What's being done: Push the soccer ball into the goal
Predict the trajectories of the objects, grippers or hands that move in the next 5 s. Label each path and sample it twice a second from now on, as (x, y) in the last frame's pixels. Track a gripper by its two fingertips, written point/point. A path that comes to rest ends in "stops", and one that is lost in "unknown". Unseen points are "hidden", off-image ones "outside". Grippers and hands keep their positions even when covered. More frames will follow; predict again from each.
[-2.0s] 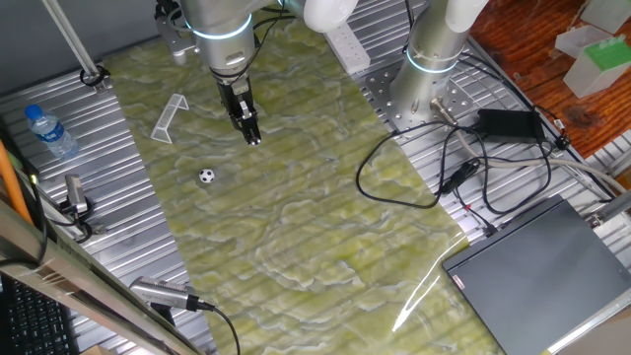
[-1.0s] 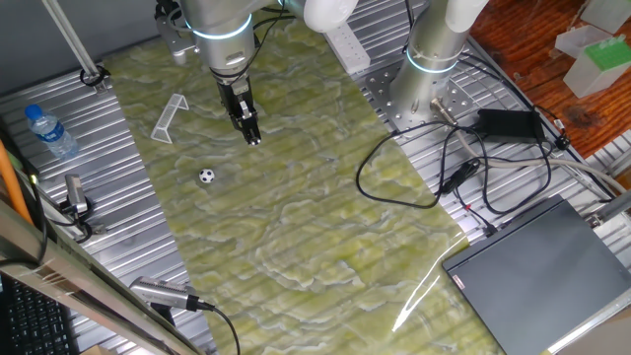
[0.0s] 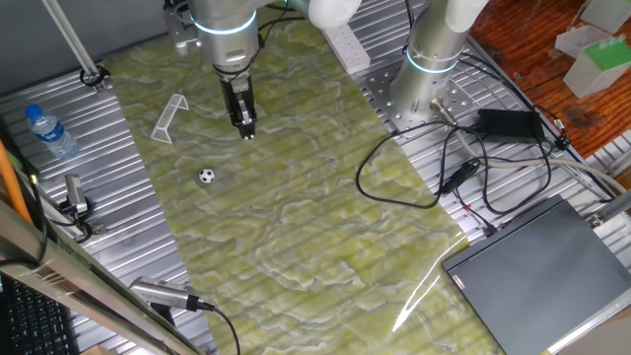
gripper: (247, 140)/(242, 124) (245, 137)/(244, 136) (238, 142)/(238, 142) (232, 143)/(232, 143) (226, 147)/(226, 147) (224, 149)/(224, 149) (214, 146)/(214, 146) (209, 149)/(209, 149) (207, 152)/(206, 151) (208, 162)/(204, 151) (210, 165)/(205, 152)

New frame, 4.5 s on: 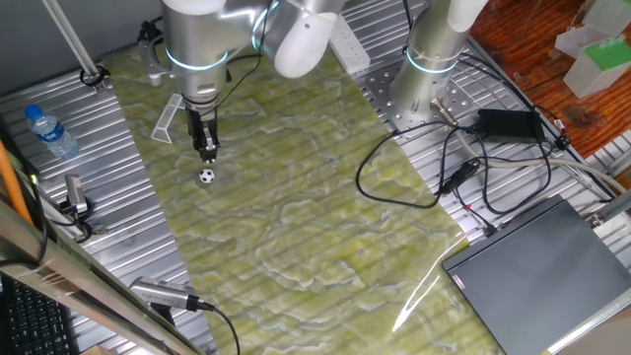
gripper: (208, 162)/(204, 151) (210, 165)/(205, 152) (210, 165)/(206, 152) (210, 165)/(207, 152) (211, 165)/(207, 152) (209, 170)/(206, 157) (206, 175)/(203, 162) (208, 177)/(205, 164) (209, 179)/(206, 166) stops

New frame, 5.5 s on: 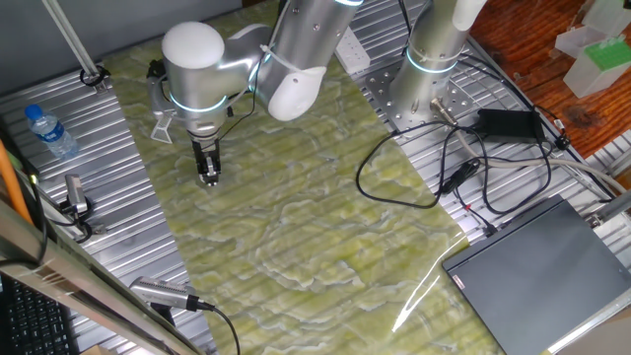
small soccer ball: (206, 176) (206, 176) (208, 171) (209, 161) (209, 152) (208, 144) (208, 141) (205, 134) (202, 128) (198, 125) (194, 123)
gripper: (211, 183)/(208, 170) (211, 182)/(208, 171) (214, 175)/(211, 165) (215, 165)/(212, 155) (214, 157)/(210, 146) (213, 149)/(209, 139) (213, 145)/(208, 135) (211, 138)/(207, 128) (207, 133)/(202, 123) (203, 131)/(198, 121) (200, 128)/(194, 118)

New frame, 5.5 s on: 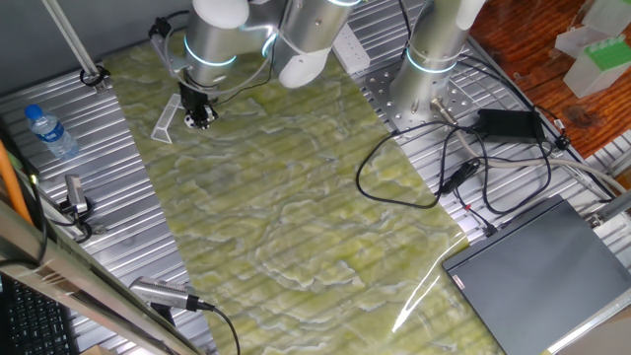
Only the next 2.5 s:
small soccer ball: (191, 120) (188, 117) (181, 112) (177, 109) (175, 107) (172, 106)

